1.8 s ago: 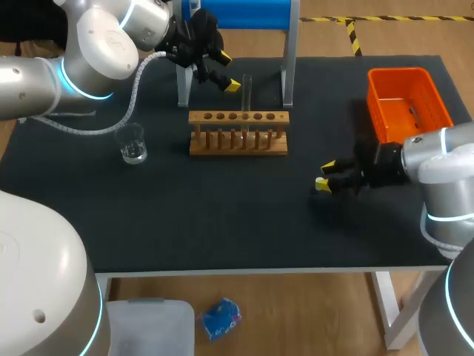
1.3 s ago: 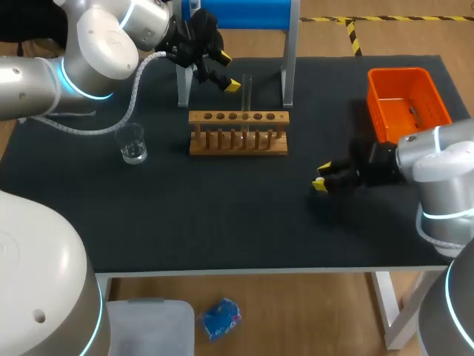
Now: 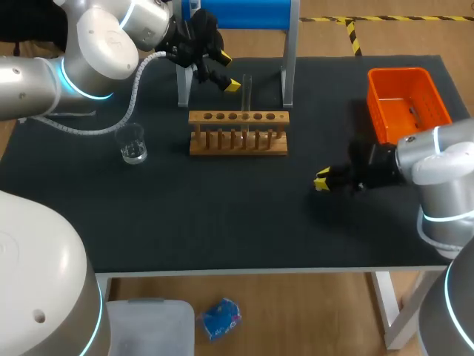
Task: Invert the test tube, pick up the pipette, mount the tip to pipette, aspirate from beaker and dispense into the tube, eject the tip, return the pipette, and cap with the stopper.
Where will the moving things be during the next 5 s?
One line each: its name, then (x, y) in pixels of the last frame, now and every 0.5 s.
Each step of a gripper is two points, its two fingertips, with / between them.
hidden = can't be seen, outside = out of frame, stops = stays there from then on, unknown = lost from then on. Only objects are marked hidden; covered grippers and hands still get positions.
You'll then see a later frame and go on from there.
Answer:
white stopper: (320, 183) (320, 180) (321, 156) (317, 120) (301, 93) (298, 92) (280, 84) (261, 75) (250, 71) (249, 73) (248, 75)
robot's right gripper: (313, 184)/(315, 179) (315, 180)/(316, 175) (318, 161)/(318, 156) (312, 120)/(312, 115) (296, 93)/(296, 88) (295, 89)/(295, 84) (270, 77)/(269, 71) (250, 71)/(249, 66) (244, 72)/(243, 67) (243, 74)/(242, 69) (243, 77)/(242, 72)

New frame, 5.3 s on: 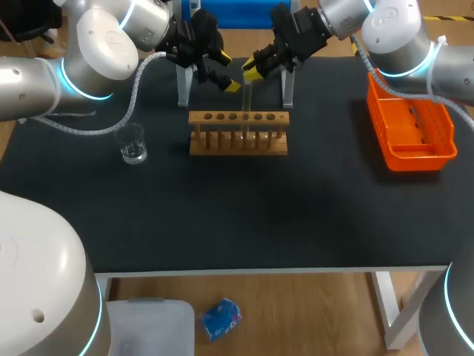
robot's right gripper: (243, 78)/(242, 73) (243, 81)/(243, 76) (243, 82)/(242, 77) (247, 92)/(244, 77) (249, 83)/(244, 58) (246, 75)/(243, 64) (242, 69)/(242, 69) (240, 70)/(240, 70) stops

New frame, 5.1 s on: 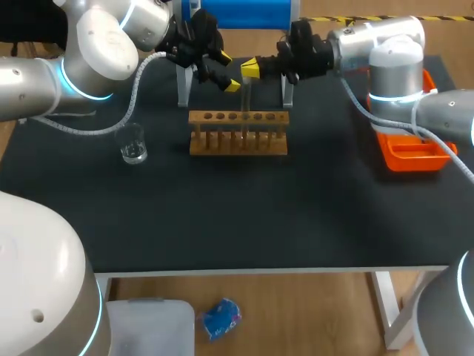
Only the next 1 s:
robot's right gripper: (239, 71)/(239, 71) (243, 56)/(243, 56) (268, 65)/(266, 57)

